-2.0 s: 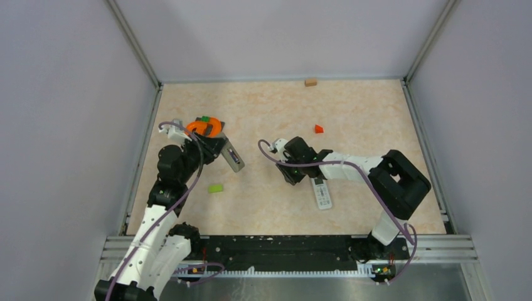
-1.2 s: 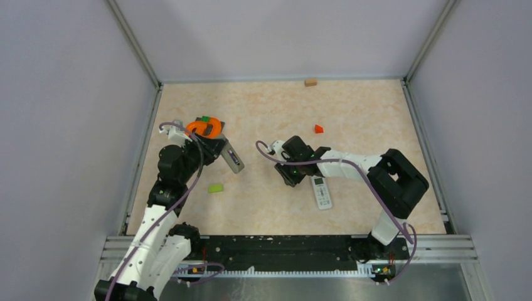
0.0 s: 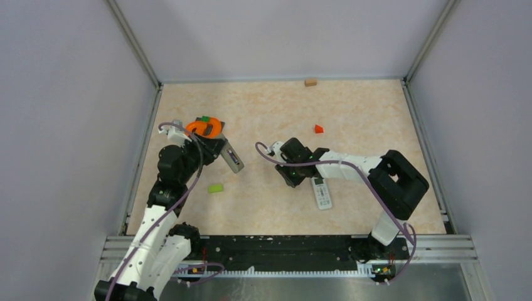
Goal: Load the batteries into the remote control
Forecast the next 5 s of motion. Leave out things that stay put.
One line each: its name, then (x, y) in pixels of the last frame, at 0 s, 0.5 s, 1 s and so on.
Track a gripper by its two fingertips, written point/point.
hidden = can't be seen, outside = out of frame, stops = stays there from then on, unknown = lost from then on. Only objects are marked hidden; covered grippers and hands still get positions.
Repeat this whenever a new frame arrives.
grey remote control: (230, 153) (230, 153) (230, 153) (230, 153) (236, 143) (243, 131) (244, 126) (244, 120) stops
small battery: hidden hidden hidden hidden hidden (258, 122) (253, 121) (248, 121) stops
robot's left gripper: (222, 141)/(225, 139) (222, 141)/(225, 139) (222, 141)/(225, 139) (222, 141)/(225, 139) (226, 136)/(228, 134) (234, 119)/(235, 117) (234, 110)/(232, 107) stops
robot's right gripper: (288, 183)/(290, 180) (288, 184)/(290, 181) (288, 183)/(289, 182) (285, 177)/(285, 177) (271, 140)/(271, 140) (261, 115)/(261, 115) (256, 109)/(256, 109) (250, 110)/(250, 110) (252, 113)/(252, 113) (256, 116)/(255, 116) (259, 119)/(258, 119)

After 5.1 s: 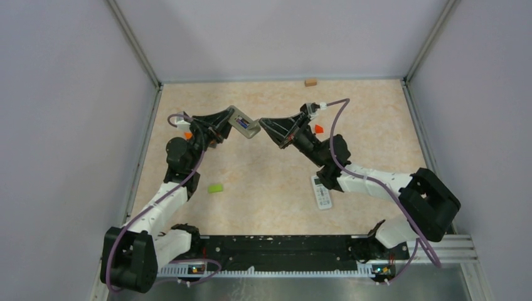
grey remote control: (243, 121) (243, 121) (242, 121) (244, 122) (244, 124) (235, 137) (248, 157) (266, 167) stops
small battery: (244, 123) (244, 122) (243, 121) (245, 123) (245, 125) (239, 140) (252, 161) (269, 171) stops
grey battery cover: hidden hidden hidden hidden (214, 173) hidden (199, 149) (199, 149) (199, 149) hidden hidden
robot's left gripper: (234, 112)/(232, 108) (234, 111)/(231, 108) (233, 111)/(230, 107) (236, 111)/(233, 108) (236, 113)/(234, 110) (218, 127)/(220, 124) (243, 147)/(246, 144) (262, 157)/(264, 154) (256, 160)/(264, 147) (222, 168)/(238, 152) (185, 152)/(192, 144)
robot's right gripper: (260, 119)/(260, 120) (263, 123)/(263, 123) (258, 130)/(258, 130) (257, 132)/(257, 132) (257, 132)/(257, 132) (260, 144)/(264, 146) (269, 169)/(282, 163) (273, 174)/(288, 168) (278, 173)/(293, 169) (282, 170)/(297, 168) (283, 168)/(296, 166)

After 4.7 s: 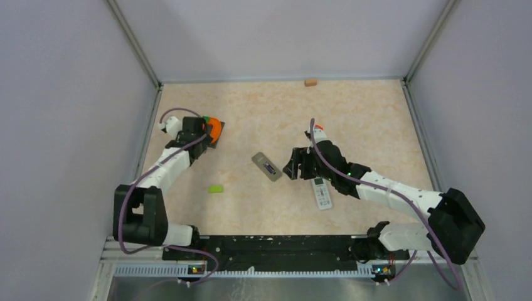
grey battery cover: hidden hidden (205, 151) (215, 152) (229, 154) (229, 154) (228, 154) (231, 153) (247, 147) (265, 138) (268, 142)
robot's left gripper: (193, 154)/(205, 140) (182, 155)/(187, 149) (190, 149)/(192, 147) (211, 155)/(212, 154) (210, 161)/(217, 155) (216, 157)/(222, 153) (219, 155)/(223, 153) (221, 157)/(221, 157) (247, 149)/(247, 149) (264, 143)/(264, 143) (266, 145)/(266, 145)
robot's right gripper: (285, 169)/(299, 166) (284, 169)/(295, 167) (285, 170)/(296, 169) (286, 172)/(297, 170) (286, 173)/(296, 172) (285, 175)/(296, 174) (286, 174)/(296, 174) (285, 174)/(295, 174) (280, 166)/(291, 164) (278, 152)/(286, 138) (267, 153)/(273, 134)

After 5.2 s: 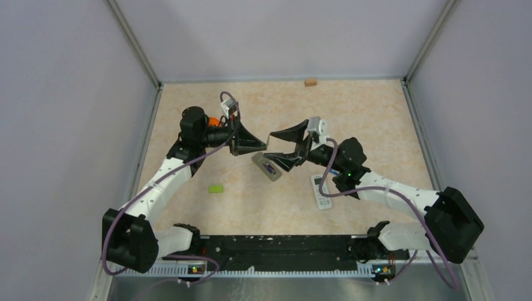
grey battery cover: (268, 142) (268, 141) (268, 135) (272, 137) (272, 147) (270, 154) (269, 153) (269, 149) (272, 144) (274, 139) (274, 138)
robot's left gripper: (266, 145)/(266, 145) (266, 146)/(266, 146) (263, 149)/(266, 140) (248, 135)/(258, 130) (265, 143)/(270, 141) (269, 149)/(270, 149) (268, 151)/(268, 151) (268, 143)/(268, 143) (270, 141)/(270, 141) (269, 135)/(269, 135) (270, 132)/(270, 132)
robot's right gripper: (264, 152)/(270, 134) (261, 146)/(264, 135) (261, 138)/(263, 132) (269, 144)/(272, 139) (267, 155)/(270, 151) (266, 157)/(269, 153) (262, 163)/(273, 151) (285, 153)/(292, 156) (281, 140)/(283, 146) (280, 139)/(280, 142) (279, 139)/(279, 140)

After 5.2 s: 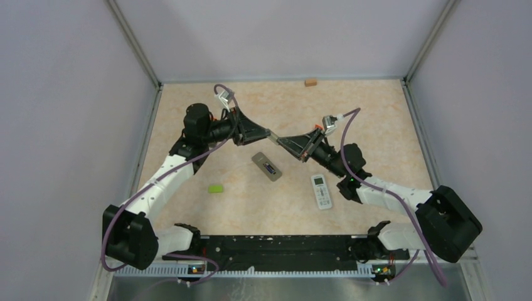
grey battery cover: (274, 137) (271, 146) (268, 162) (268, 165) (268, 165) stops
robot's left gripper: (269, 133)/(270, 131) (251, 141)/(264, 132) (237, 160)/(250, 150) (234, 164)/(244, 153) (235, 164)/(245, 153) (236, 165)/(246, 154) (237, 164)/(247, 154) (238, 165)/(248, 154) stops
robot's right gripper: (278, 139)/(278, 139) (277, 148)/(277, 148) (272, 166)/(273, 166) (272, 164)/(272, 164) (272, 167)/(273, 167) stops

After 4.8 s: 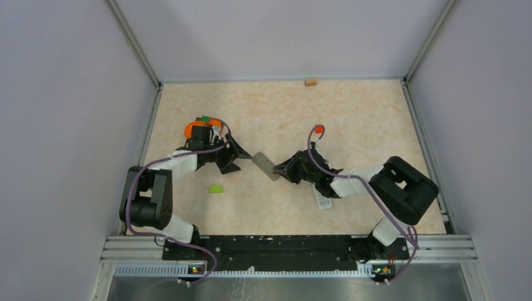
robot's left gripper: (241, 167)/(251, 156) (241, 167)/(251, 156) (241, 168)/(251, 157) (240, 167)/(251, 155) (242, 157)/(251, 148) (247, 159)/(257, 150) stops

